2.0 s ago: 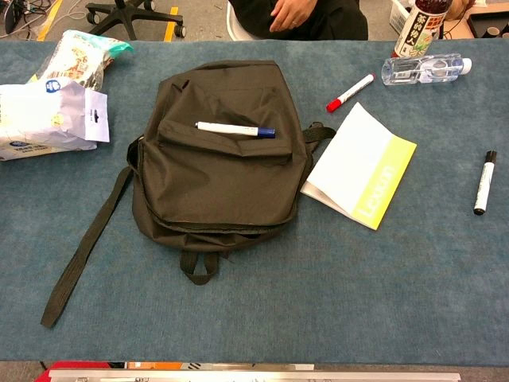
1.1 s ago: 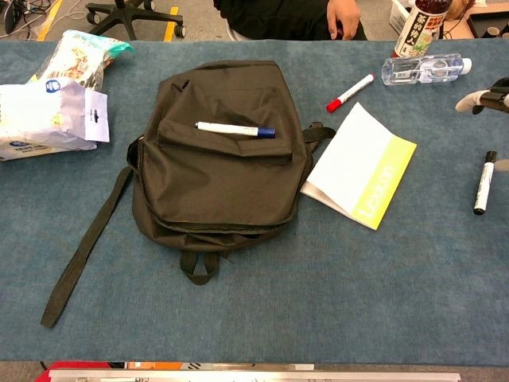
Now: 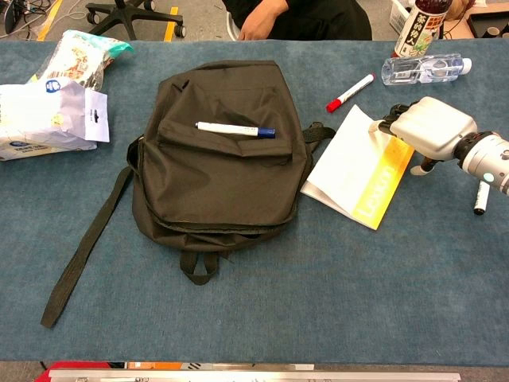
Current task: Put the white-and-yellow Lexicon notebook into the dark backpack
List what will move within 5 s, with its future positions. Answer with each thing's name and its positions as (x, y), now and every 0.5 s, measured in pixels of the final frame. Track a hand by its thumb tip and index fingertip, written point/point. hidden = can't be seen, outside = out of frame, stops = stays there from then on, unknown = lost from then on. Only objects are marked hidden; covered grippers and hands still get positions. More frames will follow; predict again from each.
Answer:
white-and-yellow Lexicon notebook: (360, 167) (355, 169) (335, 158) (321, 153) (317, 153) (319, 151) (336, 136) (401, 70) (440, 32) (455, 20) (474, 7)
left robot hand: outside outside outside outside outside outside outside outside (28, 199)/(72, 165) (104, 220)/(151, 188) (146, 219)/(196, 171)
right robot hand: (412, 171)/(370, 131) (402, 169)/(361, 135) (382, 155)/(350, 126) (369, 149)/(348, 130) (365, 149)/(356, 140) (366, 147)/(362, 138) (387, 124)/(384, 115) (445, 87)/(446, 75) outside outside outside
person's hand: (240, 38)/(246, 43) (239, 39)/(246, 43) (245, 38)/(251, 43) (254, 39)/(260, 44) (273, 40)/(281, 45) (290, 39)/(300, 44) (293, 36)/(303, 42) (293, 38)/(303, 43) (294, 41)/(304, 45) (293, 41)/(302, 45) (289, 40)/(298, 44)

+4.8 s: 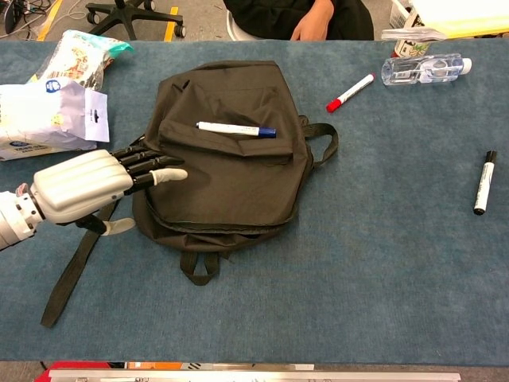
white-and-yellow Lexicon notebook: (471, 6) (479, 8) (481, 5) (481, 3) (469, 15) (416, 77) (342, 143) (274, 182) (242, 195) (233, 183) (234, 179)
dark backpack: (221, 158) (223, 158) (220, 160) (218, 162) (216, 166) (215, 168) (213, 170) (213, 168) (212, 167) (210, 167) (208, 169)
left robot hand: (133, 223)/(185, 174) (165, 213)/(213, 166) (169, 212)/(197, 188) (174, 206)/(185, 200) (188, 180)/(189, 167) (192, 141)/(185, 116) (188, 116)/(177, 86) (183, 109)/(169, 80) (174, 105)/(159, 76) (166, 104)/(151, 75) (163, 106)/(148, 76)
right robot hand: outside outside outside outside outside outside (424, 167)/(430, 153) (344, 199)/(347, 187) (295, 205)/(296, 196) (285, 188)/(286, 179) (291, 169)/(289, 161)
person's hand: (292, 41)/(301, 45) (285, 40)/(293, 44) (284, 39)/(292, 43) (283, 38)/(291, 42) (281, 38)/(289, 42) stops

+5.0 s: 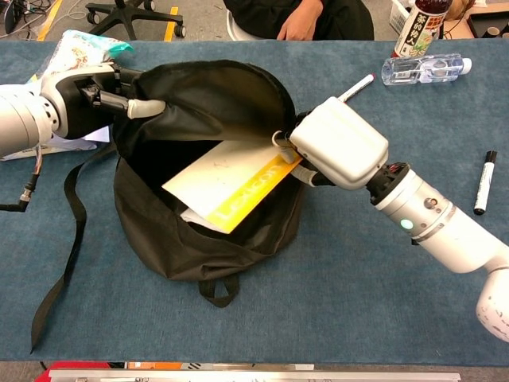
white-and-yellow Lexicon notebook: (234, 179) (222, 195) (216, 197) (212, 190) (209, 184) (213, 183) (221, 185) (224, 186) hidden hidden hidden
dark backpack: (208, 169) (206, 169) (203, 171) (201, 172) (199, 172) (198, 172) (199, 173) (199, 176) (202, 178) stops
left robot hand: (163, 106)/(148, 76) (161, 104)/(146, 76) (161, 108)/(146, 78) (160, 110)/(145, 80) (159, 111)/(144, 81) (157, 114)/(142, 83) (157, 116)/(143, 85) (156, 137)/(166, 109) (133, 160)/(164, 123) (79, 150)/(108, 97) (30, 120)/(49, 60)
right robot hand: (291, 169)/(289, 161) (274, 201)/(269, 189) (266, 208)/(262, 199) (263, 195)/(257, 185) (260, 184)/(254, 174) (262, 180)/(258, 171) (283, 182)/(261, 151) (339, 177)/(307, 132) (416, 156)/(391, 108) (462, 141)/(443, 88) outside

